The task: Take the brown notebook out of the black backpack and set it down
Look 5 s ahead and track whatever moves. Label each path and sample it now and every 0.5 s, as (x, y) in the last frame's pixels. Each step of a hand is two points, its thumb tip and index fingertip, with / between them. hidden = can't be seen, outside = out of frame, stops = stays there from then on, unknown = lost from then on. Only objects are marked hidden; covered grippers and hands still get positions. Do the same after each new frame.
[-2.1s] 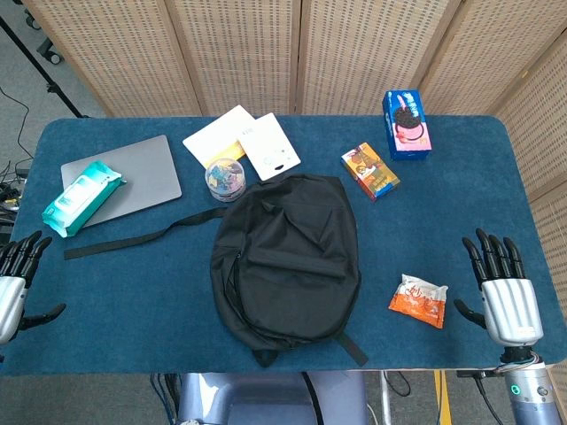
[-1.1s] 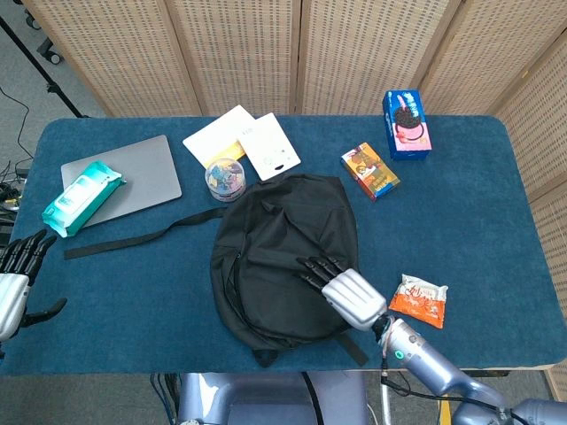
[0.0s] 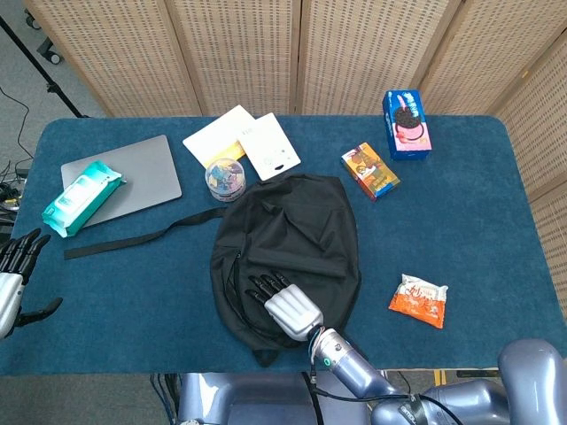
left robot hand: (62, 298)/(51, 235) (64, 299)/(53, 236) (87, 305)/(85, 245) (138, 319)/(153, 268) (195, 330)/(225, 297) (235, 326)/(266, 301) (268, 318)/(293, 297) (283, 316)/(307, 295) (292, 312)/(317, 291) (298, 310)/(321, 290) (297, 307)/(319, 287)
right robot hand: (266, 319)/(246, 292) (273, 314)/(262, 292) (277, 299)/(269, 280) (279, 276)/(271, 259) (285, 264)/(276, 247) (284, 263)/(275, 246) (283, 262)/(274, 245) (280, 264)/(270, 248) (280, 262)/(270, 245) (284, 259)/(275, 242) (286, 257)/(277, 240)

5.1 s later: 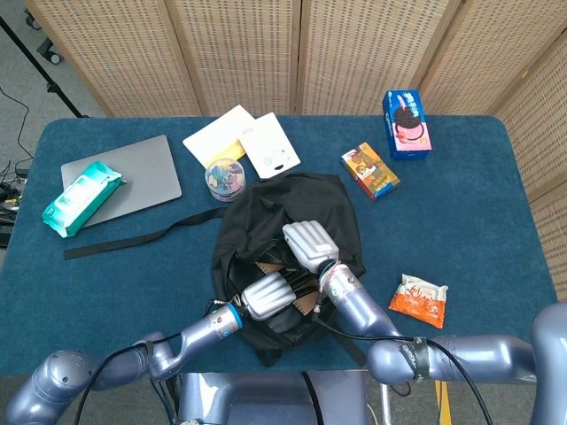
brown spiral notebook: (296, 273) (293, 266) (291, 263) (285, 267) (281, 275) (283, 287) (287, 292) (237, 258) (174, 233) (147, 232) (150, 237)
left robot hand: (297, 306)/(319, 287) (297, 295)/(311, 277) (296, 290)/(310, 274) (286, 293)/(307, 279) (274, 296)/(296, 284) (266, 297)/(286, 284) (253, 294)/(270, 274) (198, 265)/(213, 231) (140, 232)/(148, 200) (117, 218)/(106, 185) (106, 237)/(78, 183)
right robot hand: (286, 257)/(277, 240) (283, 257)/(273, 240) (288, 252)/(279, 236) (300, 242)/(292, 225) (308, 237)/(300, 220) (312, 237)/(303, 220) (318, 237)/(308, 220) (320, 246)/(310, 229) (317, 272)/(307, 257) (326, 302)/(311, 283) (387, 308)/(370, 267)

